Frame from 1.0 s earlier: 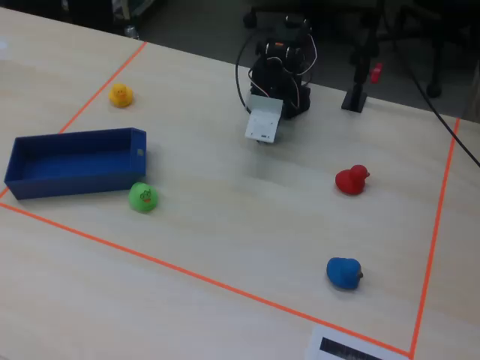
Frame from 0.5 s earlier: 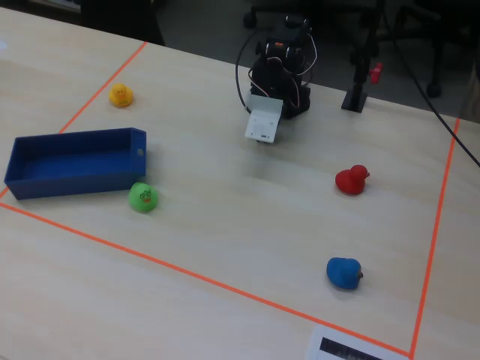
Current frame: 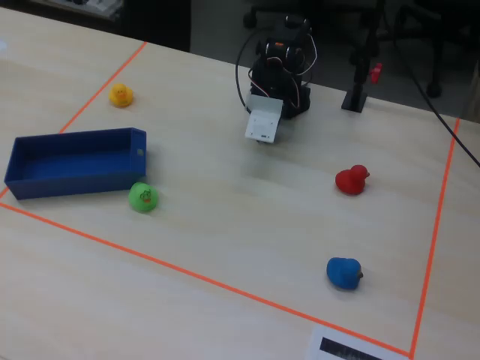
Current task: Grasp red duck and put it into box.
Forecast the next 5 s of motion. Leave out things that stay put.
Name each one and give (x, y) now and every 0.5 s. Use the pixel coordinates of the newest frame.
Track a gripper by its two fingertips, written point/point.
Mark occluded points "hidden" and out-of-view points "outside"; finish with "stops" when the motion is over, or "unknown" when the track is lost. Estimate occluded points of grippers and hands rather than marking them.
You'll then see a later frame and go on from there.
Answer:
red rubber duck: (352, 180) (352, 180) (352, 180) (352, 180) (352, 180) (352, 180) (352, 180) (352, 180) (351, 182) (339, 189) (304, 191)
gripper: (261, 143)/(261, 143) (261, 143)/(261, 143) (261, 143)/(261, 143) (262, 145)/(262, 145) (286, 163)/(296, 163) (311, 162)/(339, 155) (335, 172)/(363, 162) (340, 186)/(370, 176) (337, 191)/(365, 181) (333, 198)/(346, 195) (316, 194)/(321, 193)

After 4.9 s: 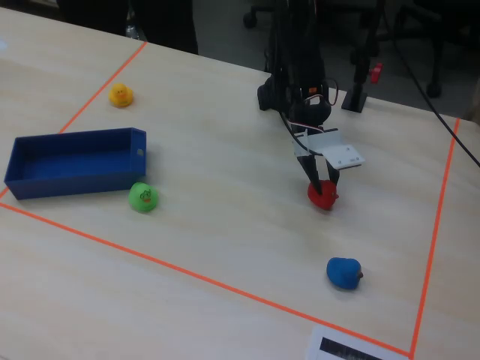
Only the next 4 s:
red rubber duck: (323, 195) (230, 176) (137, 157) (99, 159) (100, 166) stops
gripper: (323, 197)/(328, 196) (220, 154)/(225, 156) (95, 127)/(97, 130) (92, 161)/(94, 164) (83, 159)/(88, 169) (117, 125)/(118, 127) (248, 119)/(248, 119) (260, 143)/(260, 143) (261, 143)/(262, 143)

